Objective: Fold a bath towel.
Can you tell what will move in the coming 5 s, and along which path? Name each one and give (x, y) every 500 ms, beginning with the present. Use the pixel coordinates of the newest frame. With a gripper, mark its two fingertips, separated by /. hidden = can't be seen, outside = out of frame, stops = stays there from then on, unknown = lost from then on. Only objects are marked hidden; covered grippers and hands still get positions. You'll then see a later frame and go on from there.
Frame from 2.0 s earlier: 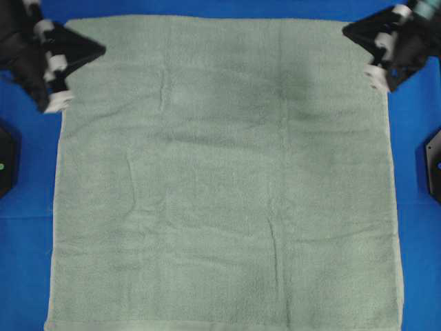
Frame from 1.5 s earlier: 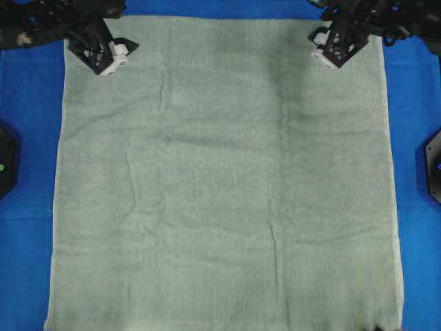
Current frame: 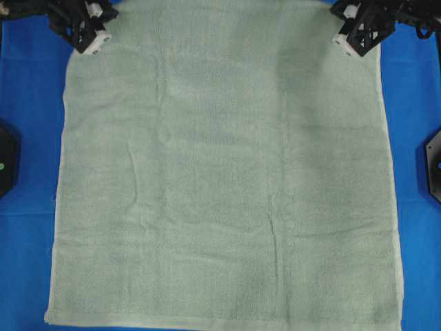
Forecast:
pale green bath towel: (225, 168) (225, 212) (222, 242) (222, 247) (222, 248) (222, 248) (222, 248) (222, 248) (222, 231) (221, 190) (231, 165)
robot's left gripper: (110, 8)/(114, 15) (104, 152)/(105, 158) (87, 291)/(86, 299) (94, 317)/(93, 325) (98, 309)/outside (103, 218)/(96, 262) (113, 153)/(117, 188) (114, 153)/(119, 182) (103, 159)/(104, 168) (84, 129)/(85, 140) (91, 151)/(90, 163)
robot's right gripper: (334, 17)/(342, 5) (317, 177)/(321, 165) (316, 312)/(318, 298) (316, 322)/(319, 307) outside/(328, 293) (322, 225)/(338, 181) (329, 176)/(346, 146) (333, 181)/(350, 152) (332, 177)/(338, 165) (358, 130)/(365, 116) (359, 82)/(371, 68)

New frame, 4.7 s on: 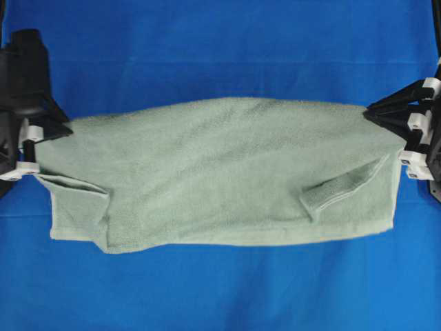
pale green bath towel: (220, 174) (240, 152) (234, 141) (264, 168) (270, 171) (238, 156) (234, 158) stops
robot's left gripper: (75, 121)/(77, 132) (101, 189)/(99, 201) (128, 236)/(125, 249) (175, 302)/(170, 318) (166, 249)/(164, 263) (105, 171)/(108, 179) (98, 156)/(104, 167) (72, 139)/(86, 170) (63, 133)/(74, 164) stops
robot's right gripper: (364, 119)/(372, 103) (360, 37)/(374, 25) outside (382, 12)/outside (374, 6)/outside (306, 3)/outside (284, 10)/outside (305, 16)/outside (352, 56)/(384, 33) (344, 57)/(373, 36) (350, 57)/(363, 48)

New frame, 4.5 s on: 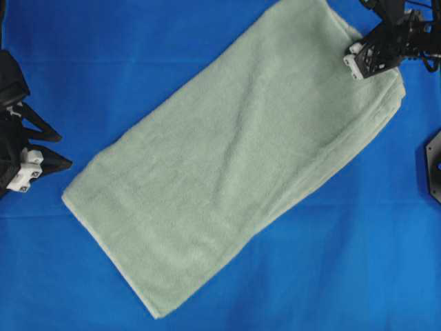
pale green bath towel: (233, 157) (233, 157) (231, 157) (201, 175) (200, 178) (198, 179) (198, 179) (198, 179) (198, 179) (199, 179) (207, 172)
robot's left gripper: (64, 135)/(76, 165) (64, 135)/(76, 164) (64, 134)/(76, 164) (64, 134)/(76, 163) (65, 134)/(76, 164) (67, 133)/(77, 164) (78, 154)/(72, 196) (91, 224)/(63, 253) (119, 238)/(87, 260) (137, 230)/(112, 246) (130, 221)/(122, 226)
robot's right gripper: (344, 57)/(373, 36) (350, 57)/(363, 48) (330, 71)/(344, 60) (253, 141)/(264, 127) (208, 171)/(219, 156) (206, 181)/(224, 155) (231, 169)/(257, 132) (295, 123)/(325, 91) (302, 122)/(332, 92) (302, 125)/(332, 95) (303, 134)/(331, 102)

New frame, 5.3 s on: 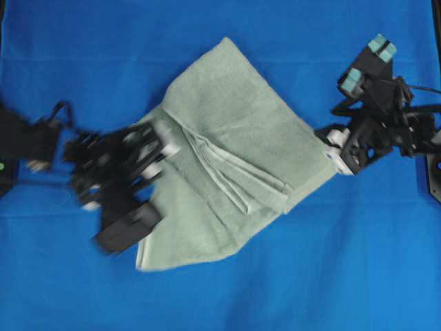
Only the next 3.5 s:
pale green bath towel: (220, 161) (245, 139) stops
robot's left gripper: (168, 177)/(159, 183) (275, 108)/(266, 114) (296, 103)/(288, 109) (300, 93)/(265, 122) (264, 97)/(230, 132) (151, 86)/(143, 144) (92, 114)/(87, 167) (83, 122)/(77, 172)
robot's right gripper: (312, 139)/(339, 106) (339, 139)/(366, 105) (341, 138)/(368, 104) (338, 140)/(364, 106) (335, 145)/(360, 110) (329, 143)/(352, 105) (334, 137)/(354, 97) (342, 144)/(356, 102)

